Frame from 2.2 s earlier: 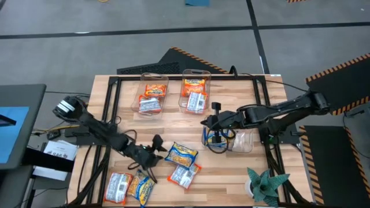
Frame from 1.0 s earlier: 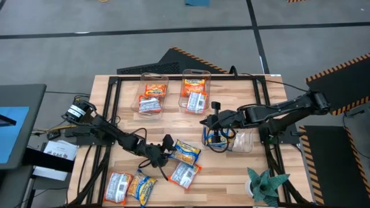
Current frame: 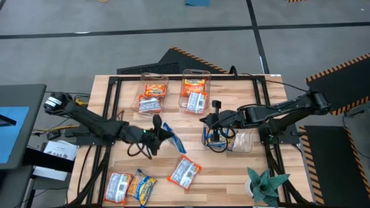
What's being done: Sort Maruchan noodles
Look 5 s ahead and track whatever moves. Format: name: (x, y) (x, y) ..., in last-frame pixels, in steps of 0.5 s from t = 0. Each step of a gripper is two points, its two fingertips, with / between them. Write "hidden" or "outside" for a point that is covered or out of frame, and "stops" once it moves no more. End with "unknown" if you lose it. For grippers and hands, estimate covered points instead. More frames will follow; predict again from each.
blue ramen packet: (174, 138) (181, 138) (187, 138) (194, 139) (193, 139) (194, 136) (197, 131) (200, 125) (210, 129) (220, 133) (218, 136)
robot's left gripper: (174, 134)/(174, 134) (187, 128)/(187, 128) (203, 126)/(203, 126) (197, 130)/(197, 132) (193, 136)/(189, 145) (191, 136)/(187, 144) (185, 138)/(185, 138) (194, 128)/(194, 128) (213, 134)/(213, 134) (221, 127)/(220, 133) (199, 123)/(196, 132)
robot's right gripper: (200, 121)/(200, 120) (213, 95)/(213, 95) (218, 95)/(218, 95) (219, 100)/(219, 100) stops

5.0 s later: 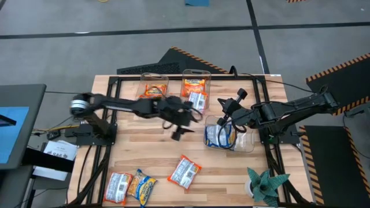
orange ramen packet: (184, 173) (184, 173) (184, 173) (184, 173) (184, 173) (184, 173) (184, 173) (181, 159) (176, 143) (166, 135) (161, 133)
robot's left gripper: (199, 123)/(196, 132) (159, 115)/(158, 125) (148, 111)/(148, 121) (161, 135)/(156, 143) (179, 164)/(175, 168) (189, 173)/(189, 173) (185, 179)/(185, 179) (183, 164)/(183, 164) (175, 144)/(175, 144) (168, 134)/(168, 134) (158, 138)/(158, 141)

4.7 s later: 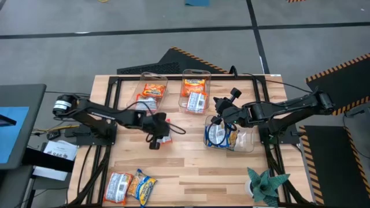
orange ramen packet: (161, 132) (160, 133) (160, 133) (164, 131) (167, 130) (171, 108) (184, 88) (196, 80) (195, 87) stops
robot's left gripper: (168, 136)/(168, 136) (155, 136)/(155, 143) (155, 133)/(157, 142) (159, 133)/(160, 142) (162, 137)/(162, 138) (165, 118)/(165, 118) (178, 97)/(178, 97) (191, 86)/(191, 87) (186, 82)/(188, 89) (171, 110)/(170, 118) (155, 113)/(154, 121)

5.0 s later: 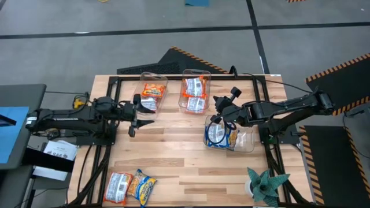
blue ramen packet: (142, 187) (142, 187) (142, 187) (142, 187) (144, 189) (158, 149) (161, 140) (161, 138) (161, 138) (163, 137) (170, 134)
robot's left gripper: (155, 113)/(154, 121) (157, 113)/(157, 121) (155, 143)/(151, 148) (144, 181)/(144, 181) (141, 198)/(141, 198) (153, 158)/(153, 158) (157, 144)/(157, 144) (153, 135)/(153, 137) (152, 131)/(153, 141) (153, 132)/(153, 143) (160, 136)/(160, 136)

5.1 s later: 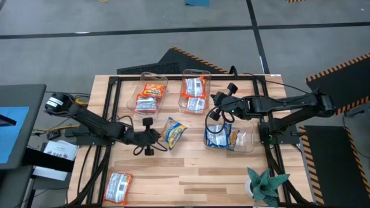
blue ramen packet: (172, 133) (192, 132) (217, 132) (229, 134) (232, 136) (234, 138) stops
orange ramen packet: (118, 188) (118, 188) (118, 188) (118, 188) (118, 188) (118, 188) (118, 189) (120, 185) (135, 164) (150, 142) (153, 138)
robot's left gripper: (162, 136)/(162, 136) (179, 127)/(179, 127) (209, 124)/(209, 124) (224, 120)/(223, 123) (199, 118)/(197, 126) (165, 144)/(162, 150) (131, 185)/(131, 185) (119, 191)/(119, 191) (147, 158)/(147, 158) (157, 138)/(157, 138) (150, 141)/(150, 142)
robot's right gripper: (211, 96)/(211, 95) (215, 87)/(216, 86) (221, 79)/(222, 79) (221, 81)/(222, 81) (222, 84)/(223, 84) (214, 95)/(214, 95) (208, 98)/(208, 98) (208, 91)/(208, 90) stops

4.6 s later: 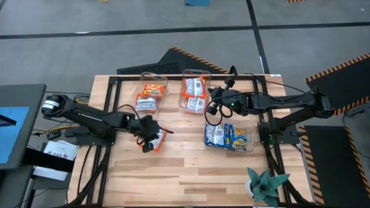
orange ramen packet: (153, 138) (153, 138) (154, 138) (156, 139) (158, 140) (162, 120) (153, 96) (150, 99) (148, 102) stops
robot's left gripper: (159, 138)/(159, 138) (149, 141)/(149, 143) (144, 137)/(145, 147) (145, 133)/(146, 143) (149, 139)/(149, 139) (159, 117)/(159, 117) (145, 95)/(145, 95) (144, 95)/(146, 98) (154, 108)/(156, 114) (159, 124)/(159, 124) (147, 124)/(147, 124)

